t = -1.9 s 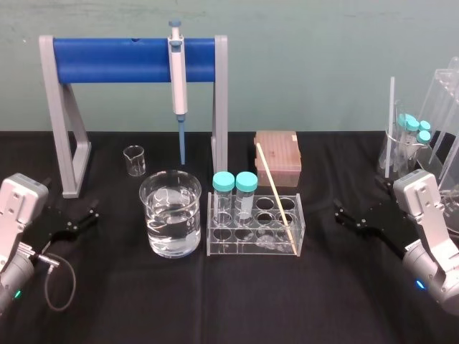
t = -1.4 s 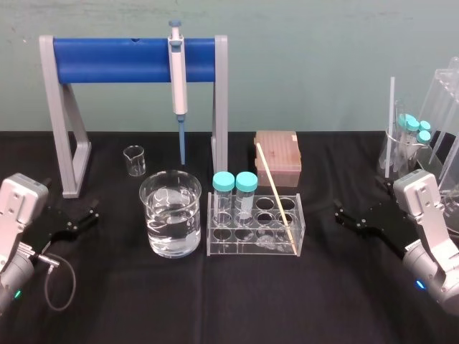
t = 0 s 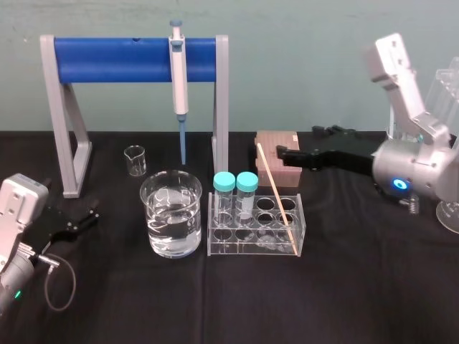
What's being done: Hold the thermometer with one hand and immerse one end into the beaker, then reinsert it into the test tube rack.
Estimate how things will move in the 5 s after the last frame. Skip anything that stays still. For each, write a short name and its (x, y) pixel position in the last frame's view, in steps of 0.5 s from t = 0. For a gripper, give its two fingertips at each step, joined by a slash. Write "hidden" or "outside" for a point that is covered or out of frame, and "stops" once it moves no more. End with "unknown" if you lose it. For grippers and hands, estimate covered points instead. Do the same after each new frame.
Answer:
robot's right gripper: (278, 148)/(312, 130) (262, 153)/(298, 137) (260, 170)/(296, 153) (258, 169)/(294, 152) (256, 167)/(292, 150) (256, 168)/(291, 152) (255, 169)/(290, 152) (255, 169)/(291, 152) (256, 168)/(289, 153) (264, 164)/(281, 156) (273, 161)/(276, 160)

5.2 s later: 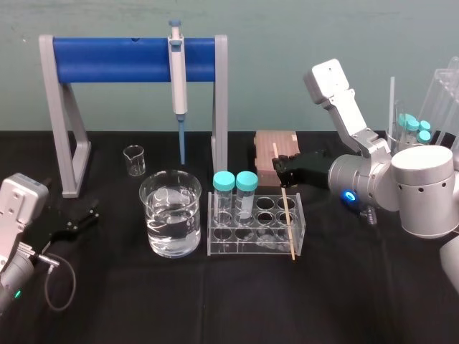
thin wooden stick (thermometer): (284, 201) (284, 194) (284, 187) (285, 180) (292, 166) (298, 153) (308, 129) (306, 123) (288, 112) (273, 110) (263, 107)
robot's right gripper: (273, 161)/(276, 160) (274, 156)/(277, 155) (274, 152)/(276, 151) (277, 141)/(280, 140) (286, 128)/(289, 127) (297, 112)/(300, 111) (310, 85)/(312, 85) (308, 78)/(310, 77) (288, 65)/(290, 63) (272, 65)/(274, 63) (261, 61)/(263, 59)

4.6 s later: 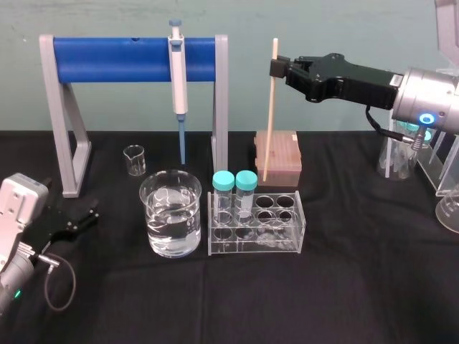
thin wooden stick (thermometer): (270, 110) (262, 107) (250, 107) (243, 111) (244, 116) (249, 119) (228, 111) (200, 115) (178, 127) (169, 138) (167, 147)
robot's right gripper: (269, 64)/(271, 63) (259, 61)/(261, 59) (245, 61)/(247, 60) (238, 65)/(240, 63) (239, 71)/(241, 69) (246, 74)/(248, 72) (228, 65)/(230, 64) (194, 70)/(196, 69) (168, 91)/(170, 89) (161, 103)/(163, 101) (157, 112)/(159, 110)

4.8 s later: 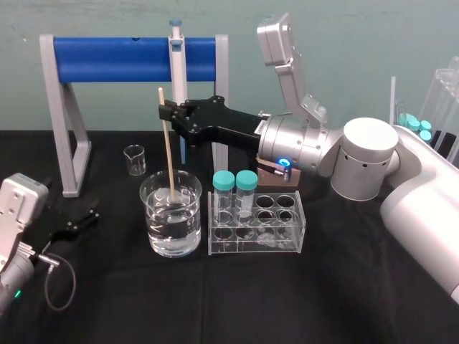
thin wooden stick (thermometer): (167, 144) (166, 152) (166, 157) (166, 159) stops
robot's right gripper: (158, 109)/(160, 107) (157, 118)/(159, 116) (155, 124)/(157, 122) (154, 130)/(156, 128) stops

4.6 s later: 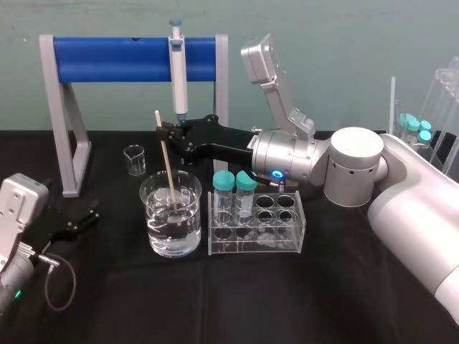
thin wooden stick (thermometer): (167, 161) (167, 161) (167, 161) (167, 161) (166, 160) (166, 159) (166, 153) (171, 128) (206, 104) (245, 102) (281, 130)
robot's right gripper: (156, 130)/(158, 128) (156, 130)/(158, 128) (156, 130)/(158, 128) (156, 130)/(158, 128) (156, 130)/(158, 128) (156, 130)/(158, 128) (154, 123)/(156, 121) (162, 96)/(164, 93) (190, 52)/(193, 50) (255, 57)/(258, 56) (303, 101)/(306, 100)

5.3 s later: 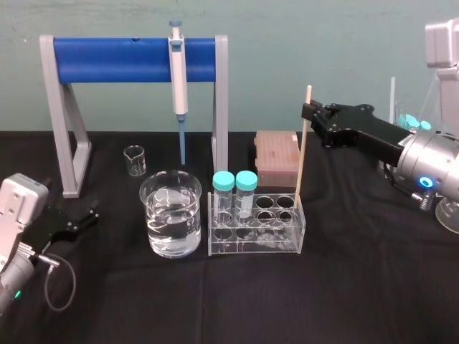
thin wooden stick (thermometer): (303, 147) (294, 155) (289, 165) (287, 177) (284, 184) (284, 186) (286, 185) (287, 194) (287, 200) stops
robot's right gripper: (303, 106)/(305, 105) (287, 114)/(290, 112) (285, 127)/(288, 125) (283, 141)/(285, 139) (280, 150)/(283, 148) (279, 153)/(282, 152) (274, 154)/(283, 148) (267, 157)/(289, 144) (264, 159)/(293, 143) (312, 116)/(353, 105) (321, 139)/(361, 133)

